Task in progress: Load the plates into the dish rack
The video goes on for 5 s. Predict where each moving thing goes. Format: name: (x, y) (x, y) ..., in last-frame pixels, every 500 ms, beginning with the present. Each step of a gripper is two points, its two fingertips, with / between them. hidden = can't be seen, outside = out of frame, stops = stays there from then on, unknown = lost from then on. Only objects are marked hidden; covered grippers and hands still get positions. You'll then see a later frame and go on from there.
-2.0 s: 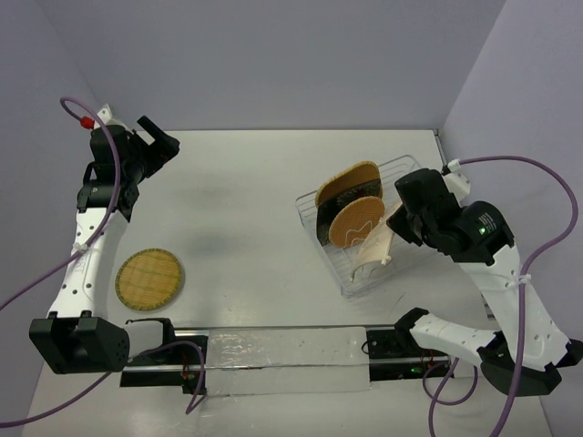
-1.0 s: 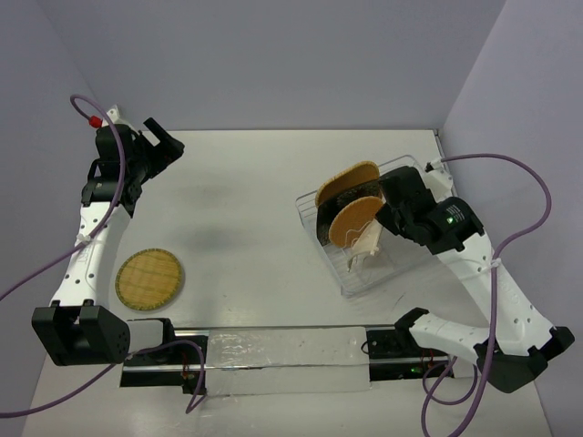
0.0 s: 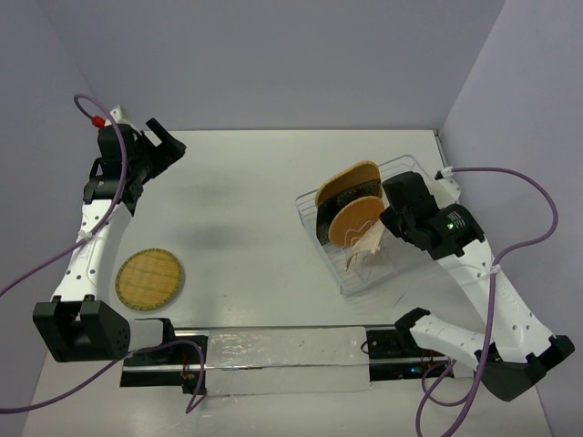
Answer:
fan-shaped bamboo plate: (368, 239) (365, 231) (365, 230) (365, 232) (364, 230) (364, 228) (365, 230) (365, 233) (362, 229) (357, 221) (354, 219)
white wire dish rack: (379, 223) (375, 219) (375, 219) (375, 219) (375, 219) (375, 219) (375, 219) (375, 219) (372, 216) (369, 212) (367, 209)
oblong orange woven plate: (349, 190) (346, 186) (346, 186) (346, 186) (346, 186) (346, 186) (346, 186) (346, 185) (344, 182) (340, 178) (338, 175)
black patterned plate: (350, 210) (346, 206) (346, 206) (346, 206) (346, 206) (346, 206) (346, 206) (345, 205) (343, 202) (339, 198) (337, 194)
round orange woven plate: (356, 221) (353, 217) (353, 217) (353, 217) (353, 217) (353, 217) (353, 216) (352, 215) (350, 212) (346, 209) (343, 205)
robot's right gripper: (387, 215)/(389, 217) (386, 206)/(388, 209) (386, 206)/(388, 208) (386, 210)/(388, 212) (385, 202)/(387, 204) (384, 205)/(386, 207) (387, 207)/(389, 209) (385, 211)/(387, 213) (379, 202)/(381, 205) (376, 197)/(378, 199) (375, 193)/(377, 196)

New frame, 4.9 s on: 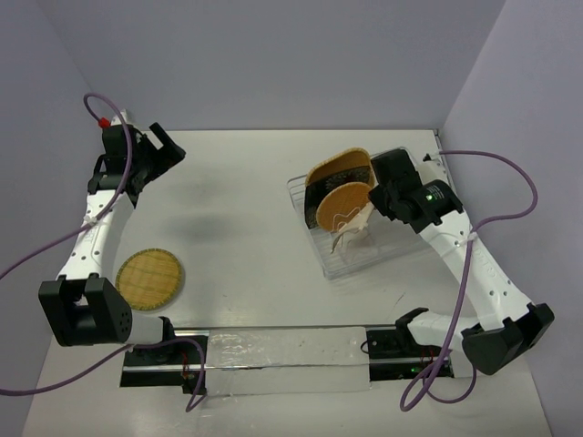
fan-shaped bamboo plate: (355, 221) (350, 213) (340, 214) (346, 205) (346, 219) (342, 217) (344, 216) (346, 214) (348, 213) (347, 213) (340, 210)
white wire dish rack: (368, 210) (364, 204) (360, 201) stops
oblong orange woven plate: (339, 177) (335, 172) (330, 168) stops
black patterned plate: (338, 196) (333, 191) (329, 186) stops
round orange woven plate: (344, 207) (339, 201) (335, 197) stops
robot's left gripper: (159, 168)/(183, 151) (158, 167)/(182, 150) (155, 159)/(180, 141) (145, 140)/(170, 123) (125, 123)/(152, 108) (123, 118)/(150, 105) stops
robot's right gripper: (376, 197)/(378, 199) (369, 182)/(370, 184) (356, 184)/(358, 186) (370, 179)/(372, 181) (370, 191)/(372, 194) (366, 190)/(367, 192) (368, 189)/(370, 192) (368, 190)/(369, 192) (367, 185)/(368, 187) (369, 189)/(370, 191) (364, 177)/(366, 179)

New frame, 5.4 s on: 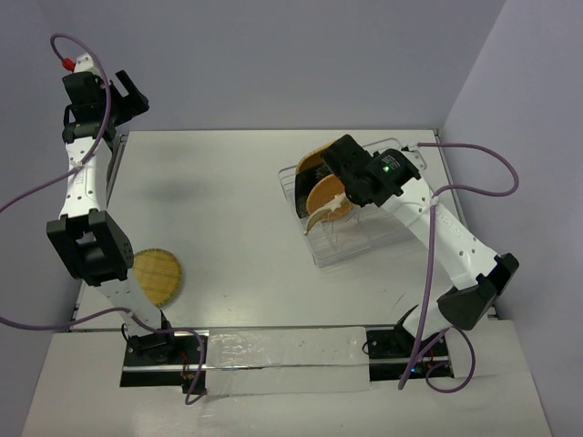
fan-shaped bamboo plate: (332, 206) (338, 210) (343, 214) (340, 212) (339, 214) (340, 215) (341, 214) (340, 210) (340, 205) stops
robot's left gripper: (118, 112)/(145, 99) (118, 109)/(145, 97) (123, 113)/(148, 99) (126, 114)/(151, 101) (125, 112)/(150, 99) (124, 113)/(149, 100) (125, 121)/(150, 108) (122, 121)/(147, 107) (124, 139)/(145, 119) (133, 216)/(148, 188) (130, 286)/(132, 254)
robot's right gripper: (359, 182)/(361, 184) (374, 186)/(375, 188) (373, 190)/(374, 192) (371, 187)/(373, 190) (368, 194)/(369, 196) (360, 194)/(361, 197) (351, 187)/(354, 190) (341, 176)/(361, 195) (354, 154)/(386, 174) (285, 170)/(316, 159) (268, 203)/(292, 185)

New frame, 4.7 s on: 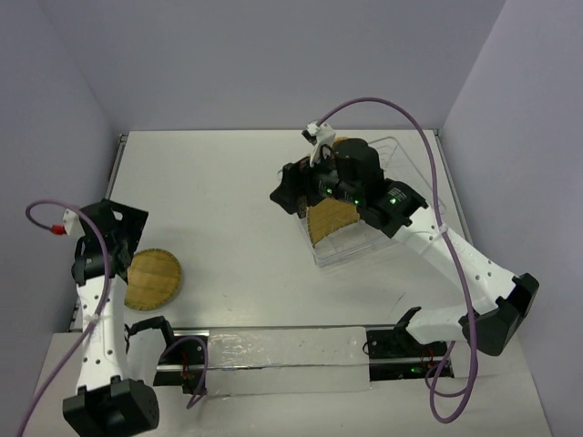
round yellow bamboo plate: (148, 279) (148, 279) (147, 281) (148, 283) (148, 283) (144, 284) (140, 282) (140, 282) (147, 271) (164, 242) (209, 169)
robot's left gripper: (132, 243)/(142, 213) (125, 289)/(123, 257) (127, 309)/(121, 278) (125, 304)/(120, 272) (117, 296)/(112, 263) (122, 307)/(117, 276) (119, 304)/(116, 273) (118, 303)/(115, 272) (119, 301)/(118, 270) (126, 274)/(128, 243) (92, 206)/(105, 176)
robot's right gripper: (272, 194)/(298, 178) (267, 205)/(290, 187) (265, 206)/(288, 189) (268, 202)/(291, 187) (208, 239)/(231, 225) (176, 256)/(200, 247) (164, 279)/(186, 269) (152, 275)/(165, 268) (161, 277)/(163, 276) (175, 264)/(177, 263) (236, 155)/(238, 153)

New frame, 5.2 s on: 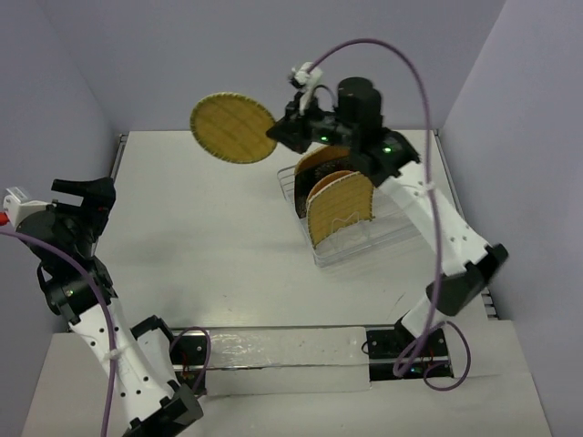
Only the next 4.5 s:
round yellow bamboo plate: (234, 128) (349, 148) (381, 191) (368, 199) (359, 206) (350, 217) stops
robot's left gripper: (96, 207)/(108, 177) (94, 200)/(108, 172) (122, 165)/(140, 141) (118, 170)/(138, 146) (117, 171)/(137, 147) (116, 177)/(136, 152) (111, 177)/(133, 152) (113, 173)/(136, 150) (129, 200)/(148, 176) (128, 199)/(147, 175)
robot's right gripper: (268, 132)/(270, 130) (394, 151)/(395, 149) (407, 175)/(407, 172) (379, 183)/(379, 181) (370, 192)/(370, 189) (358, 205)/(358, 202) (356, 214)/(350, 184) (381, 165)/(405, 129) (422, 180)/(451, 197) (432, 188)/(458, 211)

